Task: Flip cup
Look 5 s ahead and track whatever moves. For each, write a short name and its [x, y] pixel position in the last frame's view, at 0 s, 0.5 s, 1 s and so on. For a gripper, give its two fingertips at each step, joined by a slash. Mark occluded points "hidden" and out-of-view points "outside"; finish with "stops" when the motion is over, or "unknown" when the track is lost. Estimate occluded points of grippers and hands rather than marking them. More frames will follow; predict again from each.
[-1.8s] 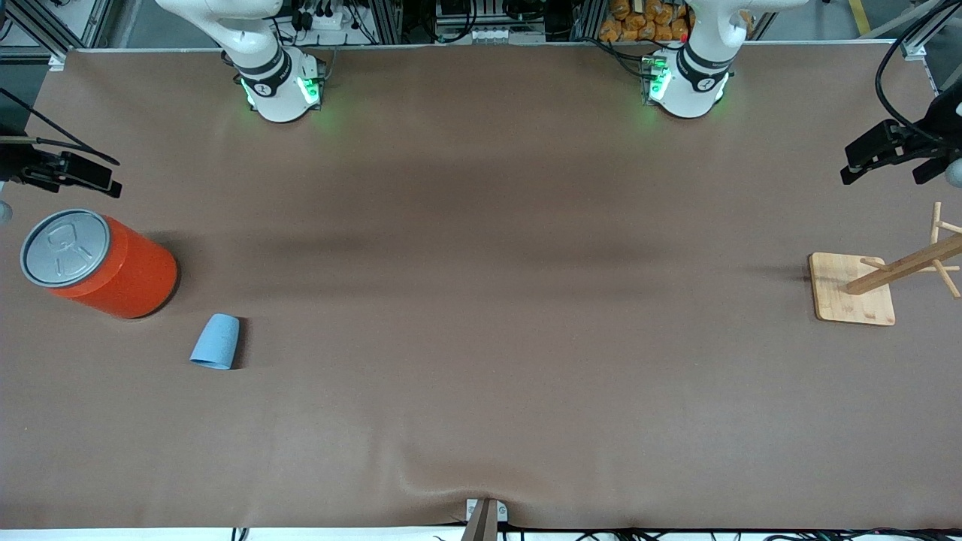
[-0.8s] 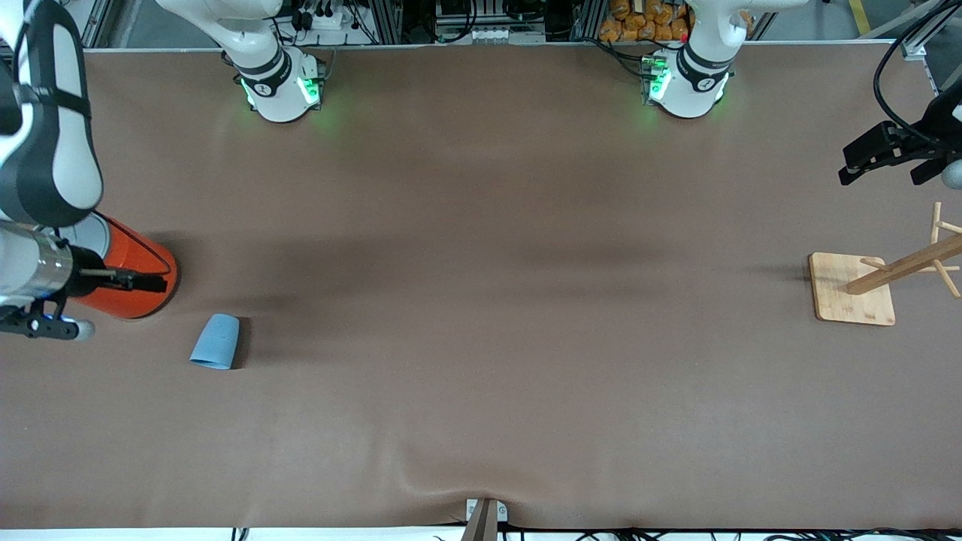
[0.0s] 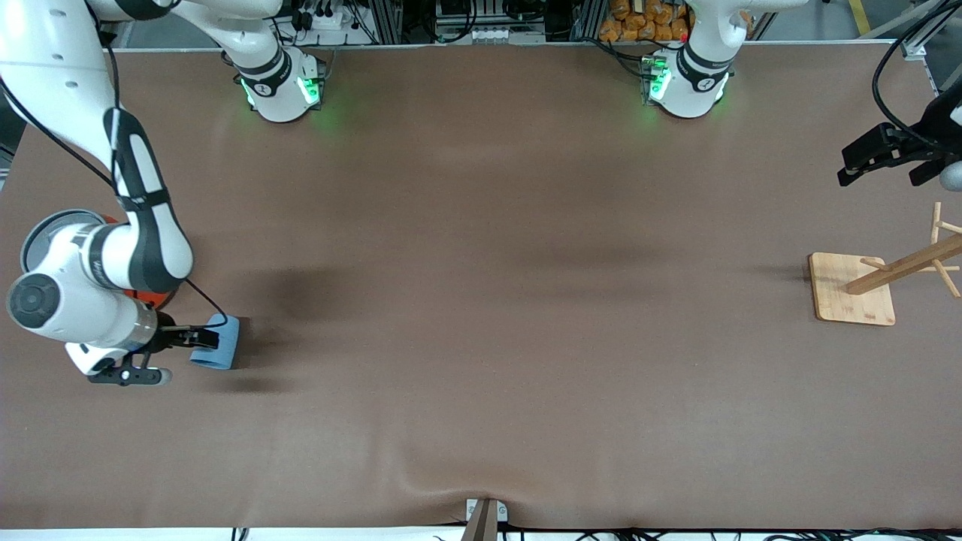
light blue cup: [216, 341] [216, 341] [246, 333] [283, 323] [360, 300] [444, 284] [456, 293] stops
robot's left gripper: [842, 182]/[909, 180] [842, 182]/[908, 180] [841, 183]/[907, 182] [840, 184]/[906, 183] [838, 184]/[904, 183] [836, 187]/[901, 186] [833, 191]/[898, 189] [833, 191]/[897, 189] [784, 197]/[837, 202] [685, 261]/[723, 266] [596, 299]/[623, 306]
robot's right gripper: [169, 343]/[211, 344] [192, 347]/[231, 349] [191, 350]/[224, 349] [205, 350]/[236, 322] [370, 309]/[377, 273] [458, 300]/[454, 269] [463, 310]/[458, 276] [458, 314]/[453, 277] [425, 302]/[432, 260] [346, 304]/[380, 269] [192, 295]/[251, 277]

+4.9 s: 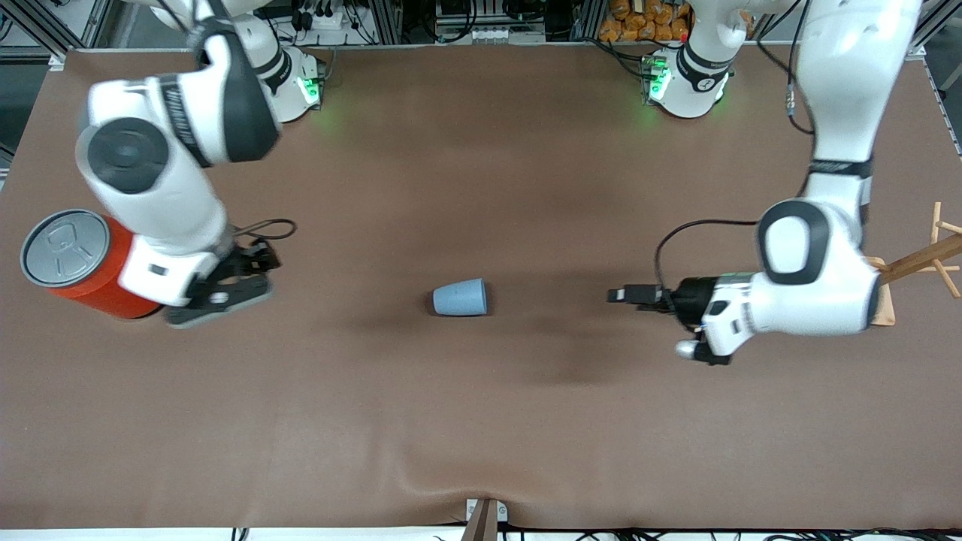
robot's left gripper: [609, 297]/[637, 304] [535, 293]/[560, 297] [505, 289]/[529, 290] [487, 291]/[509, 289] [477, 299]/[498, 296] [465, 304]/[486, 299] [457, 303]/[470, 301] [465, 308]/[466, 308] [468, 311]/[469, 311] [508, 307]/[510, 307] [602, 310]/[605, 310]
robot's right gripper: [209, 299]/[266, 278] [143, 255]/[202, 247] [90, 226]/[149, 225] [82, 207]/[142, 205] [66, 204]/[122, 204] [80, 198]/[135, 200] [62, 193]/[120, 195] [52, 192]/[111, 195] stops

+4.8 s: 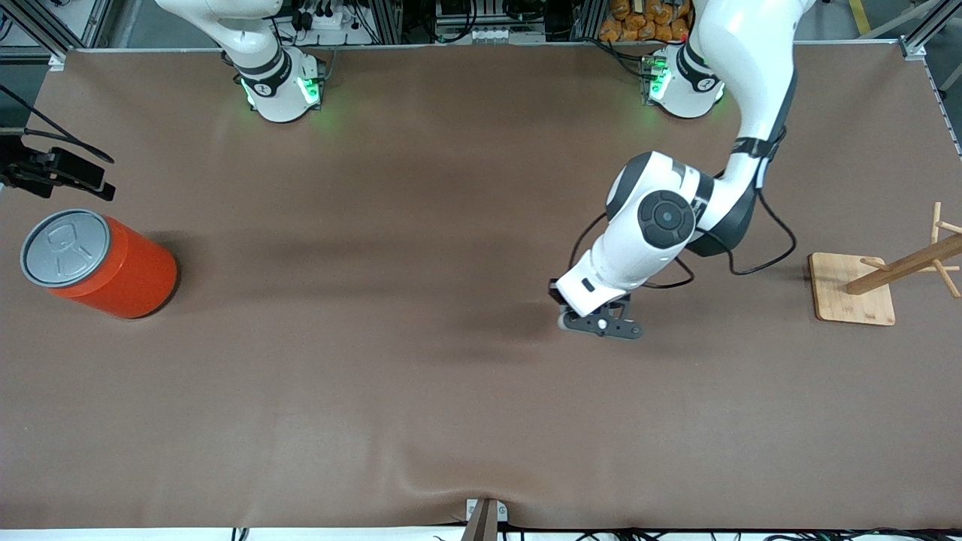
robot's left gripper: [568, 309]/[570, 309] [684, 312]/[686, 312] [703, 288]/[705, 288] [700, 286]/[707, 286] [687, 289]/[719, 289] [695, 282]/[745, 281] [711, 292]/[764, 289] [739, 294]/[794, 290] [782, 222]/[847, 218] [808, 184]/[874, 180] [846, 194]/[914, 192]

